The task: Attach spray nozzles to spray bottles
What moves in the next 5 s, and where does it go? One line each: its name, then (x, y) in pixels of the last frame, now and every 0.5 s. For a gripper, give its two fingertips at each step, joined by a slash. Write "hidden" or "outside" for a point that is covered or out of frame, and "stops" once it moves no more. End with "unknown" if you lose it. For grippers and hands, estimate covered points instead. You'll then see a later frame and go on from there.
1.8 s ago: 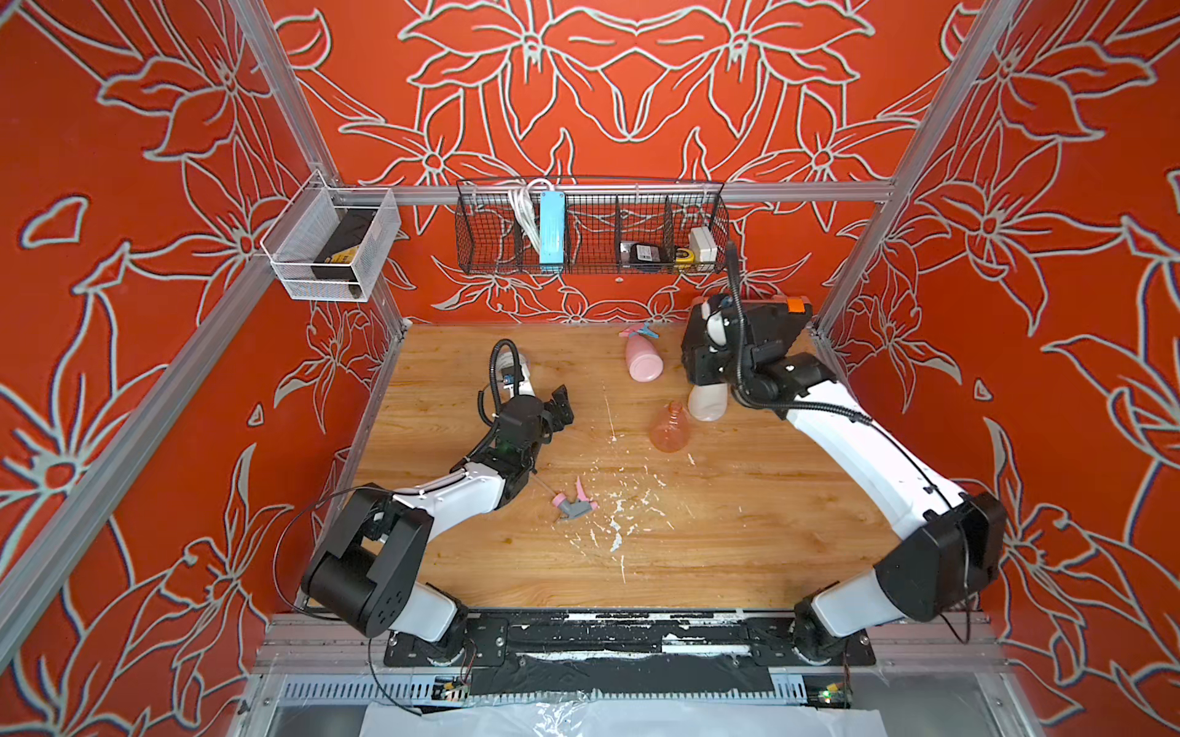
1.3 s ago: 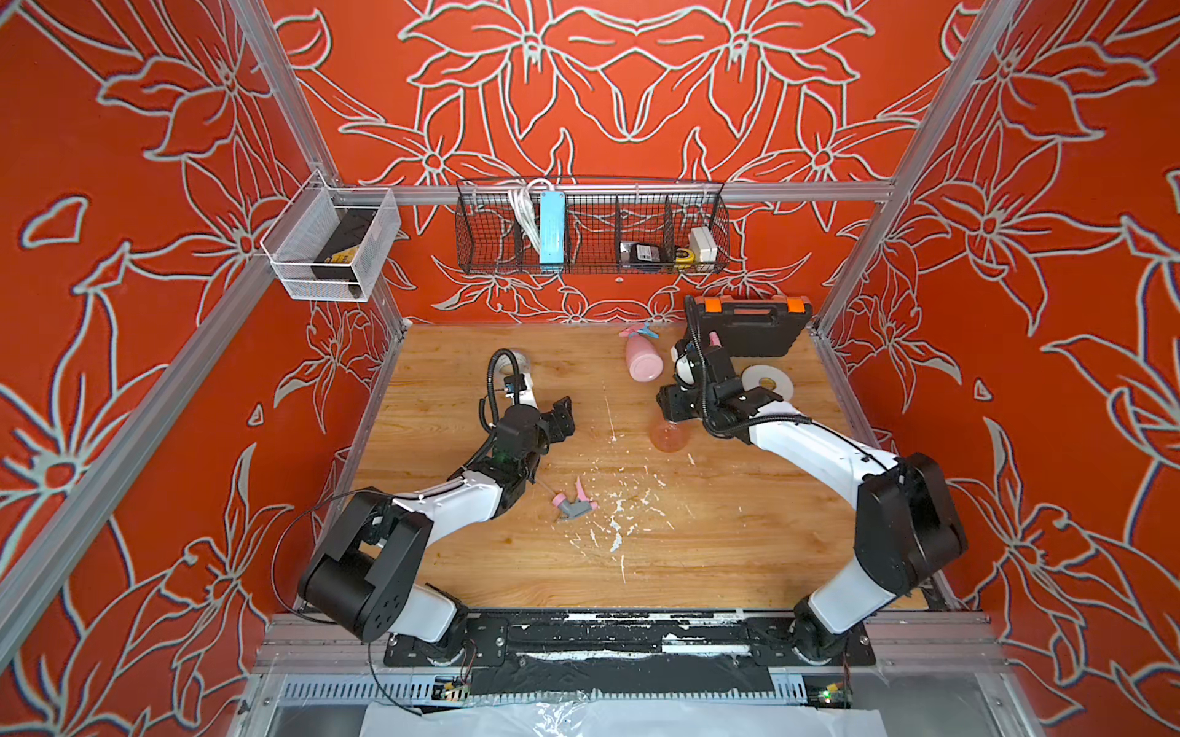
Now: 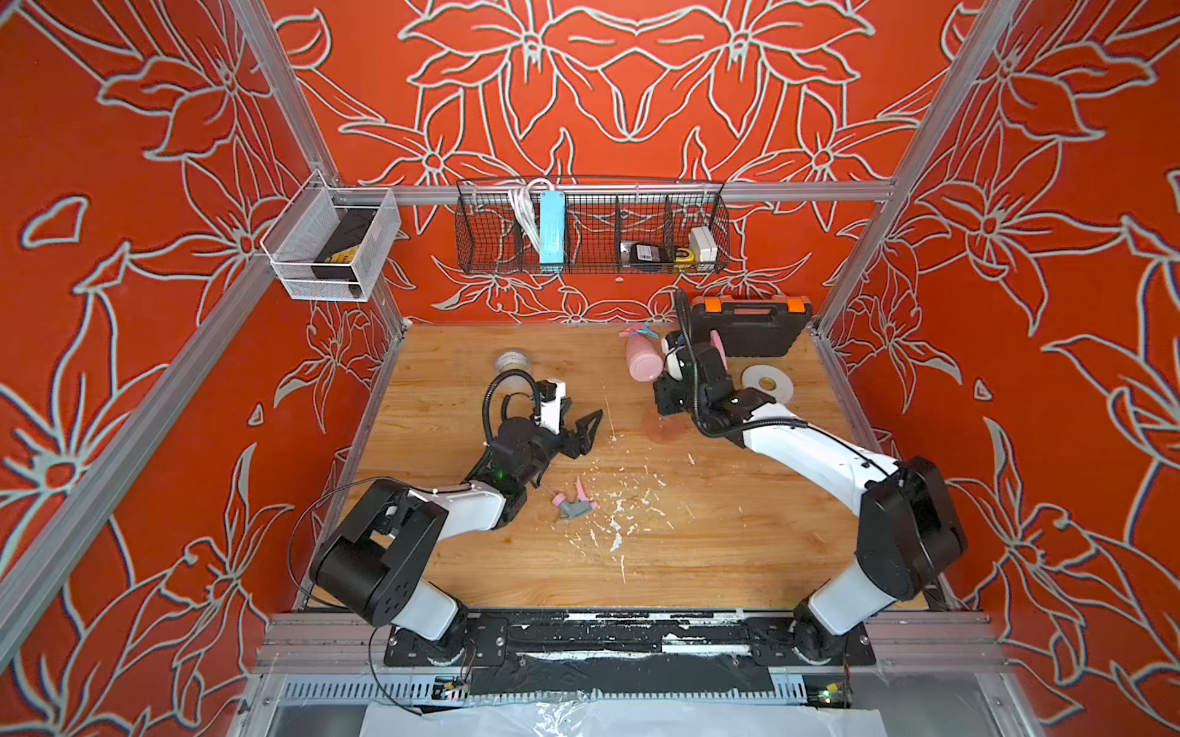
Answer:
translucent pink bottle: (664, 416) (649, 409) (640, 418) (629, 402) (509, 341) (475, 346) (473, 345) (476, 345) stops
pink and grey spray nozzle: (573, 503) (573, 503) (573, 503) (573, 503) (573, 503) hidden hidden (570, 481) (574, 474) (579, 467) (580, 462)
left gripper: (601, 413)/(579, 420) (651, 442)/(621, 435) (660, 440)/(629, 424) (643, 424)/(612, 411) (535, 345)/(496, 345) (504, 341)/(462, 348) stops
right gripper: (658, 407)/(671, 396) (658, 391)/(649, 370) (651, 400)/(638, 380) (649, 380)/(636, 363) (603, 470)/(592, 455) (558, 538)/(545, 528) (566, 527)/(552, 517) (592, 466)/(581, 455) (590, 482)/(578, 471) (589, 497)/(576, 487) (597, 487)/(588, 474)

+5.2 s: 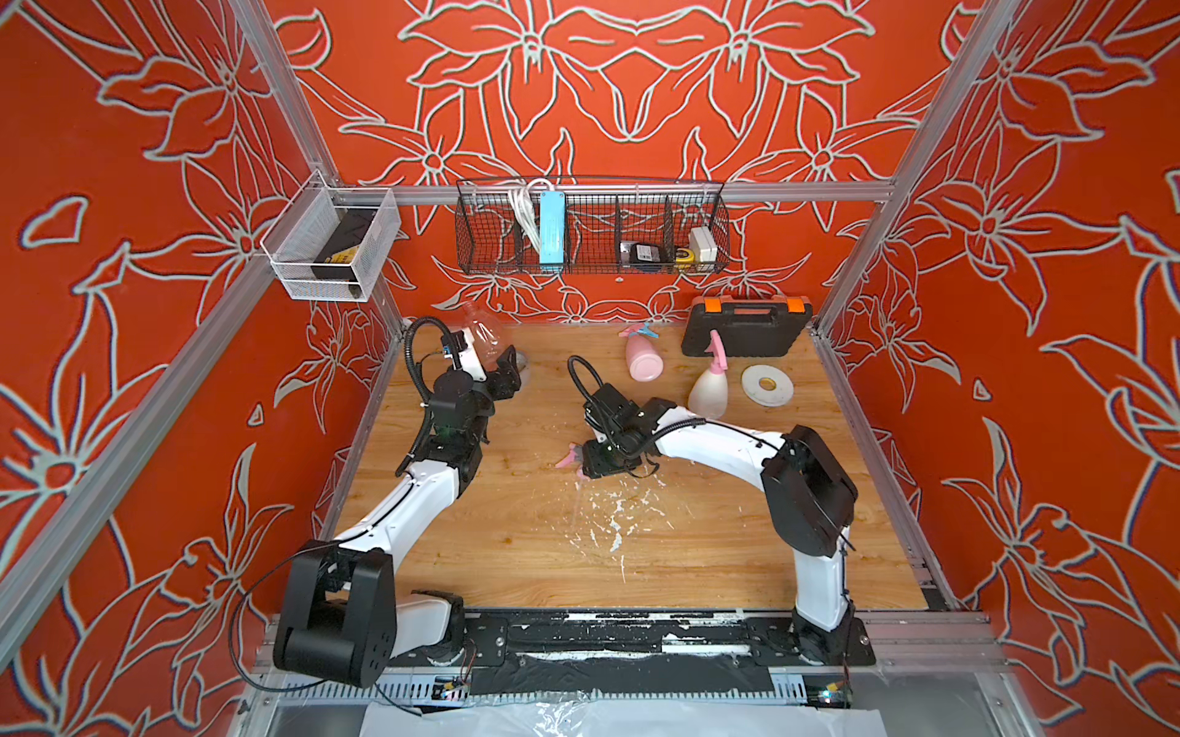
translucent pink bottle: (485, 346) (487, 345) (487, 346) (547, 363) (598, 388) (623, 411) (621, 401) stops
pink and grey spray nozzle: (581, 461) (581, 461) (579, 462) (633, 384) (656, 315) (636, 280) (624, 297) (614, 328) (616, 331) (623, 333) (624, 336)
left gripper: (513, 346)/(470, 350) (514, 348)/(472, 350) (514, 348)/(472, 350) (569, 375)/(528, 371) (616, 409)/(579, 397) (639, 434)/(604, 416) (640, 424)/(603, 407) (636, 411)/(598, 396) stops
right gripper: (590, 477)/(583, 461) (588, 474)/(577, 466) (584, 470)/(572, 462) (639, 400)/(633, 388) (662, 340)/(657, 325) (645, 311)/(635, 296) (633, 326)/(622, 311) (627, 349)/(617, 335) (626, 343)/(619, 330) (622, 346)/(618, 336) (624, 351)/(621, 341)

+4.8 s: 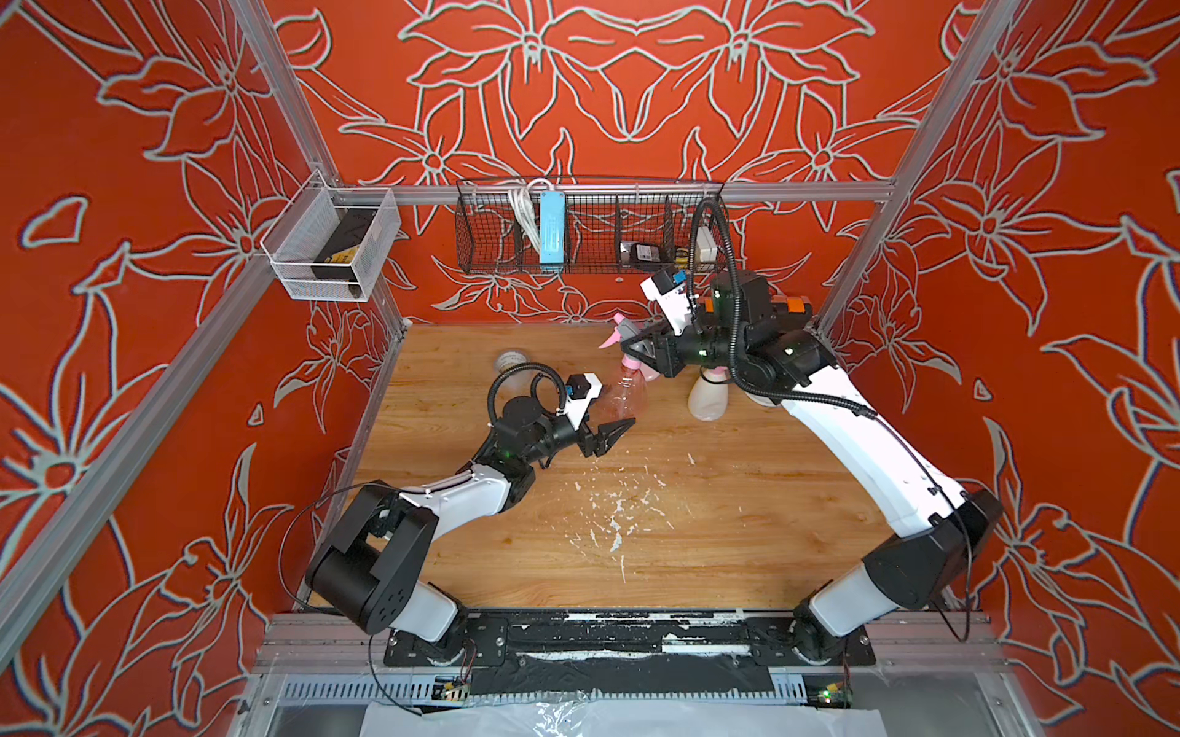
right gripper: (625, 352)/(621, 341) (623, 350)/(619, 341) (623, 352)/(619, 343) (621, 363)/(621, 348) (622, 364)/(621, 349) (626, 366)/(623, 351) (627, 376)/(620, 362) (618, 383)/(608, 370) (617, 376)/(608, 364) (623, 364)/(615, 352) (629, 352)/(623, 341)

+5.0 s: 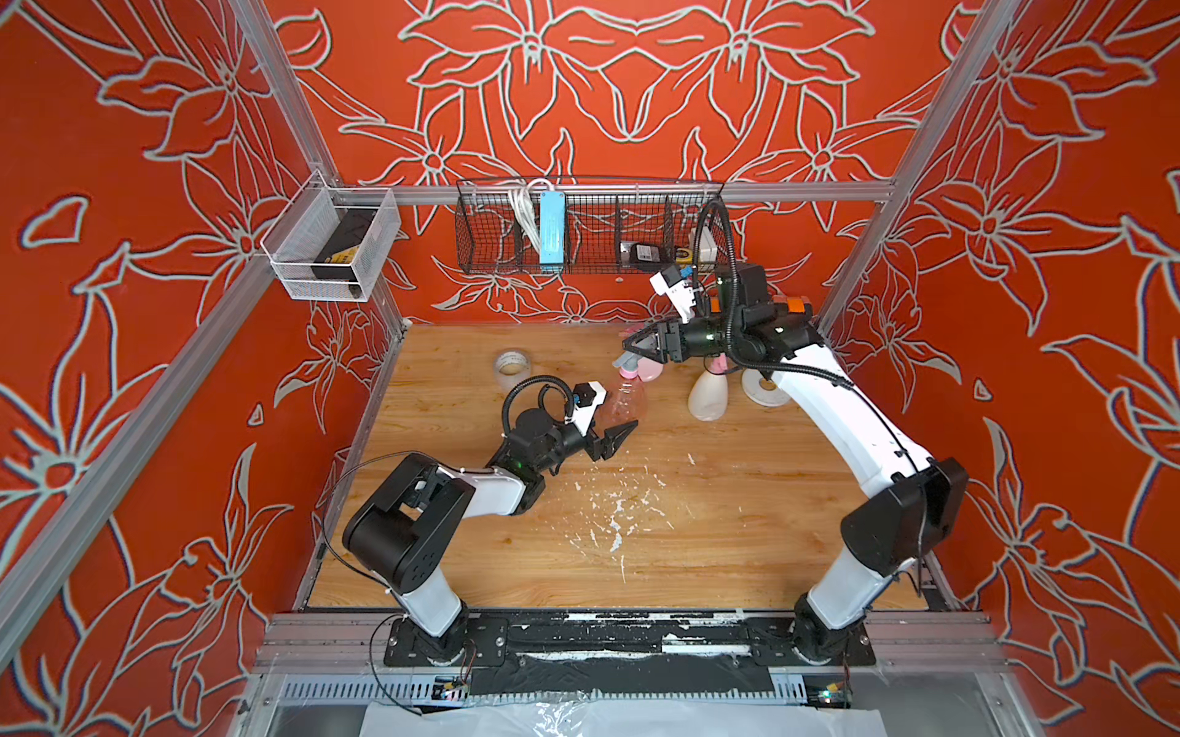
pink and grey spray nozzle: (632, 359) (627, 356) (631, 350) (628, 350) (626, 350) (623, 350) (623, 352) (618, 354) (608, 346) (616, 351) (618, 362)
right gripper: (629, 352)/(623, 341) (632, 361)/(625, 348) (640, 365)/(629, 350) (631, 376)/(621, 361) (623, 387)/(614, 372) (612, 396)/(601, 383) (619, 394)/(608, 380) (607, 392)/(596, 381) (599, 387)/(588, 376) (611, 333)/(602, 321) (607, 345)/(599, 333)

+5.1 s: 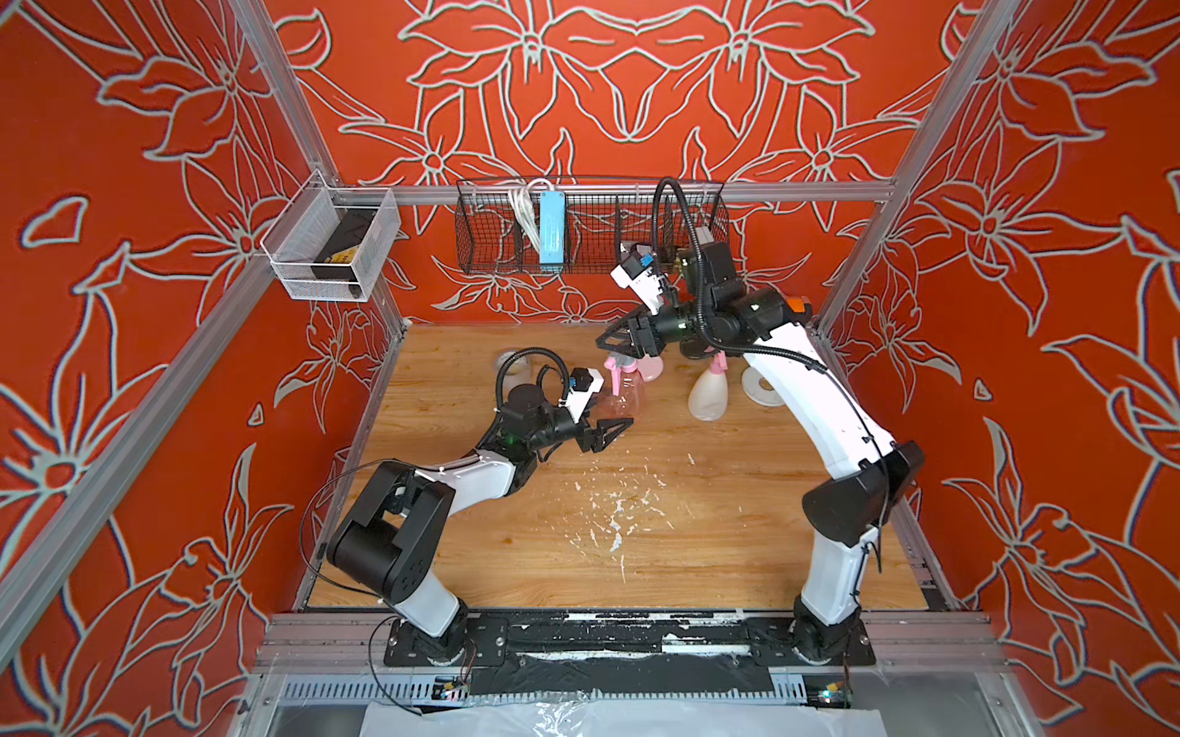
pink and grey spray nozzle: (618, 365) (619, 361) (615, 361) (614, 356) (609, 349) (603, 342) (600, 333) (599, 332) (599, 332) (604, 328) (610, 326)
right gripper: (605, 350)/(597, 339) (618, 345)/(614, 335) (624, 342)/(618, 332) (625, 343)/(618, 332) (624, 343)/(618, 332) (623, 344)/(619, 333) (623, 347)/(621, 336) (625, 345)/(620, 334) (615, 343)/(614, 332) (609, 352)/(607, 340) (600, 364)/(596, 352)

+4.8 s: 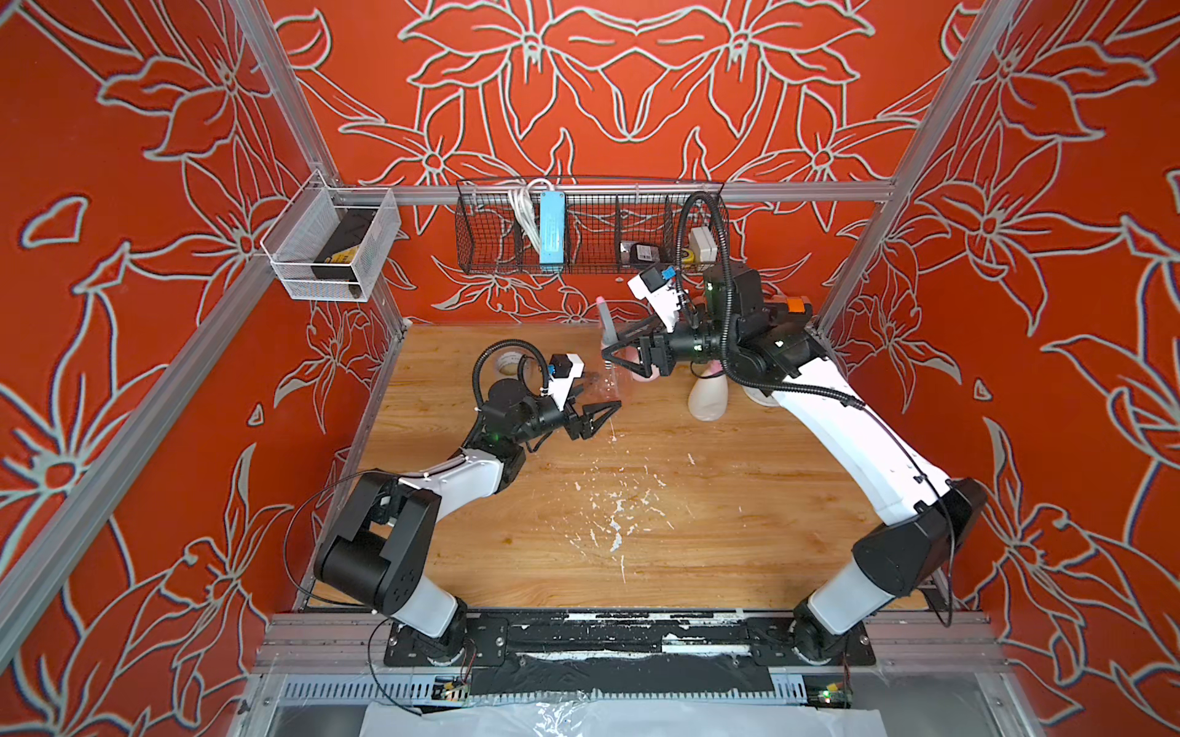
pink and grey spray nozzle: (608, 326) (612, 326) (612, 323) (618, 327) (628, 331) (633, 333) (628, 333) (621, 338) stops
right gripper: (607, 359)/(603, 346) (591, 372)/(586, 360) (601, 358)/(597, 347) (584, 359)/(578, 349) (590, 338)/(584, 328) (622, 310)/(619, 300) (627, 328)/(623, 319) (625, 344)/(621, 334) (615, 352)/(610, 341) (621, 340)/(616, 329) (619, 337)/(618, 326)

